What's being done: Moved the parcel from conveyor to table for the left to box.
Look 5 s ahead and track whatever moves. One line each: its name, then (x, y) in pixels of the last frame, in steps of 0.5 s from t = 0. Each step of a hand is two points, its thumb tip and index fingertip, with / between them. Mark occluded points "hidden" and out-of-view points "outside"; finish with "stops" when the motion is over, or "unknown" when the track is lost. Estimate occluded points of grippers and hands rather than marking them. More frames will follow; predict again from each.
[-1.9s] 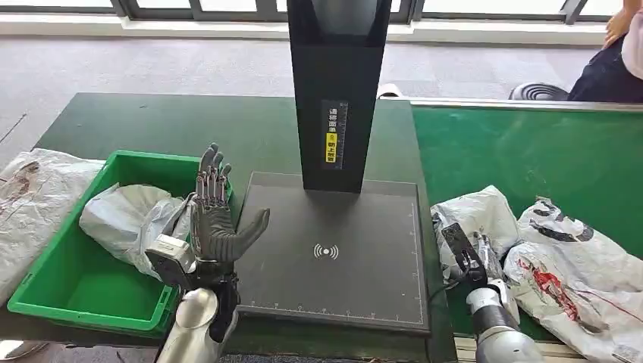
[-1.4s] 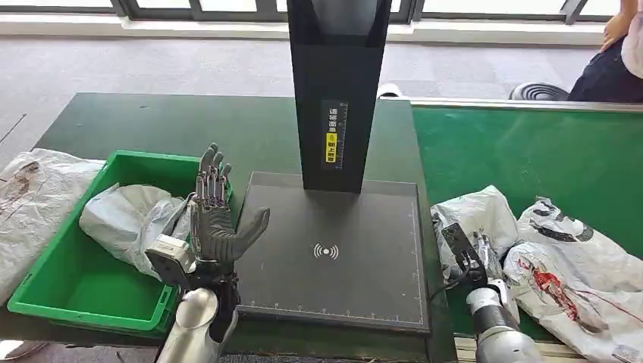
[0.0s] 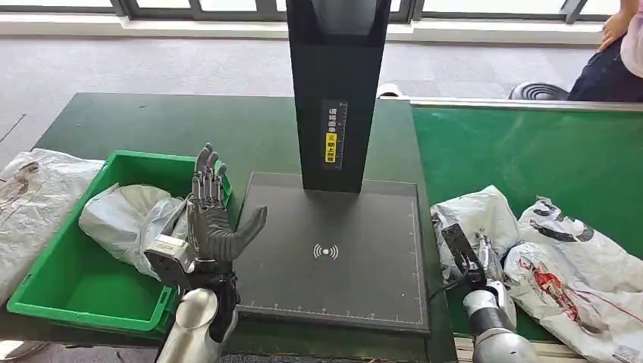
plain grey plastic parcel: (476, 233) (474, 234) (473, 235) (471, 236) (470, 235) (472, 238) (472, 240) (480, 232) (458, 214) (428, 195) (350, 198)
white parcel with red and black print: (587, 280) (585, 280) (583, 281) (581, 282) (580, 283) (578, 284) (576, 286) (573, 289) (566, 289) (557, 288) (550, 287)
left robot hand: (263, 208)/(209, 144) (263, 210)/(208, 148) (262, 212)/(208, 151) (261, 214)/(207, 153) (262, 214)/(208, 153) (262, 214)/(208, 153) (261, 214)/(206, 153) (259, 215)/(203, 154) (260, 219)/(206, 158) (263, 222)/(210, 163) (272, 226)/(222, 166)
right robot hand: (454, 249)/(480, 230) (454, 247)/(477, 232) (453, 246)/(475, 235) (453, 245)/(472, 238) (452, 245)/(470, 239) (452, 245)/(470, 239) (452, 244)/(470, 239) (469, 241)/(488, 232) (452, 230)/(471, 219) (426, 218)/(445, 205) (359, 218)/(376, 205)

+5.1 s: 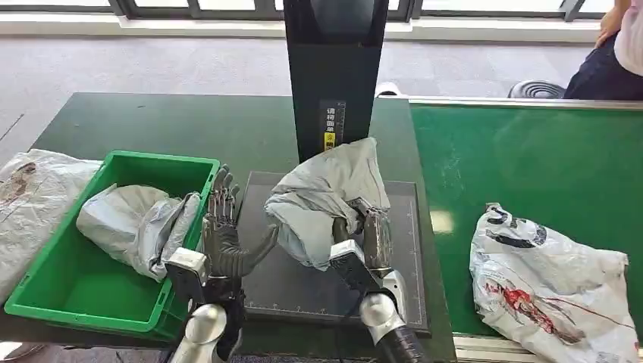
plain grey plastic parcel: (329, 202) (292, 231) (284, 242) stops
white parcel with red and black print: (549, 287) (541, 286) (532, 285) (525, 284) (519, 284) (515, 282) (513, 281) (511, 280) stops
right robot hand: (340, 220)/(357, 207) (306, 236)/(318, 220) (290, 251)/(305, 227) (286, 253)/(316, 207) (283, 256)/(325, 191) stops

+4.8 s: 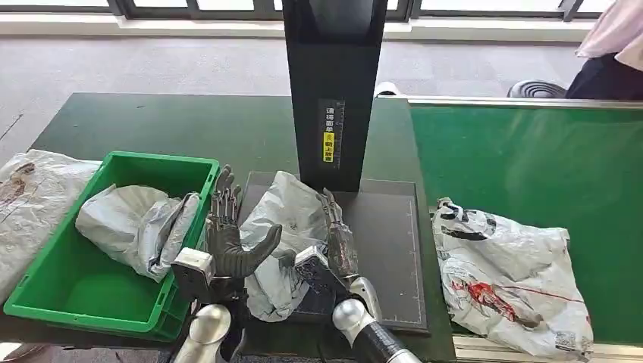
plain grey plastic parcel: (285, 245) (285, 245) (284, 245) (282, 246) (281, 246) (280, 247) (281, 247) (283, 247) (284, 248) (272, 233) (212, 172)
left robot hand: (278, 227)/(227, 166) (278, 227)/(227, 166) (285, 231)/(240, 172) (295, 237)/(262, 182) (299, 243)/(273, 188) (305, 257)/(292, 200) (308, 260)/(303, 212) (311, 256)/(309, 223) (314, 253)/(315, 232) (302, 238)/(302, 219) (242, 173)/(239, 160)
right robot hand: (284, 257)/(325, 191) (284, 257)/(325, 191) (316, 236)/(375, 177) (368, 206)/(455, 158) (374, 209)/(463, 161) (375, 209)/(463, 161) (375, 209)/(463, 162) (376, 209)/(464, 163) (377, 210)/(464, 163) (379, 211)/(467, 164) (389, 212)/(481, 169)

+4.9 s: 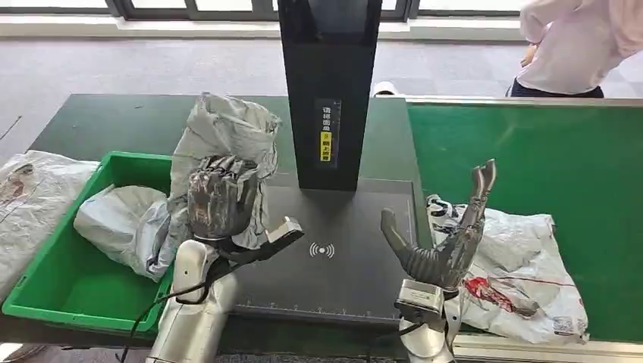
plain grey plastic parcel: (221, 175) (177, 156) (138, 189) (120, 206) (90, 208) (111, 218) (117, 222) (117, 223) (113, 224) stops
left robot hand: (252, 175)/(249, 163) (202, 162)/(196, 148) (165, 169)/(153, 157) (139, 183)/(121, 172) (111, 185)/(80, 178) (102, 188)/(19, 156) (86, 181)/(0, 174) (73, 178)/(0, 185) (164, 183)/(103, 147) (207, 195)/(152, 138) (214, 209)/(158, 147)
right robot hand: (387, 212)/(478, 168) (398, 214)/(493, 172) (408, 217)/(506, 180) (412, 219)/(510, 183) (412, 219)/(510, 183) (410, 221)/(505, 183) (408, 221)/(501, 185) (410, 222)/(503, 185) (447, 237)/(521, 200) (476, 253)/(533, 213) (490, 266)/(535, 227)

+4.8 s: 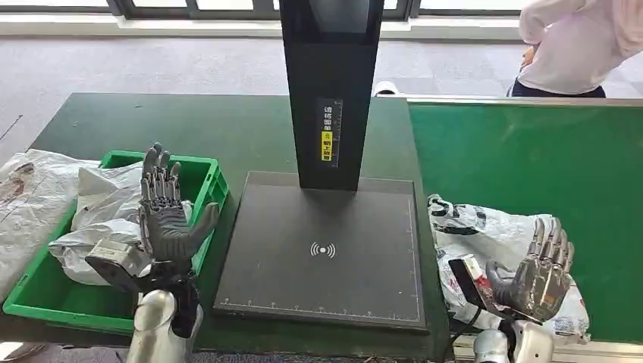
white parcel with red and black print: (501, 272) (497, 270) (493, 267) (490, 266) (488, 265) (487, 265) (486, 264) (489, 261) (498, 255) (510, 232) (497, 204)
left robot hand: (214, 206)/(159, 144) (214, 215)/(157, 152) (213, 223)/(156, 159) (213, 231)/(154, 166) (211, 232)/(152, 167) (210, 234)/(150, 169) (209, 235)/(148, 171) (208, 235)/(146, 172) (208, 235)/(146, 172) (215, 232)/(155, 169) (220, 228)/(163, 163)
right robot hand: (491, 264)/(540, 220) (487, 269)/(529, 237) (483, 274)/(518, 255) (480, 279)/(509, 269) (480, 279)/(508, 268) (480, 279)/(506, 267) (481, 278)/(506, 266) (483, 275)/(508, 260) (496, 275)/(521, 256) (516, 271)/(548, 246) (496, 255)/(535, 218)

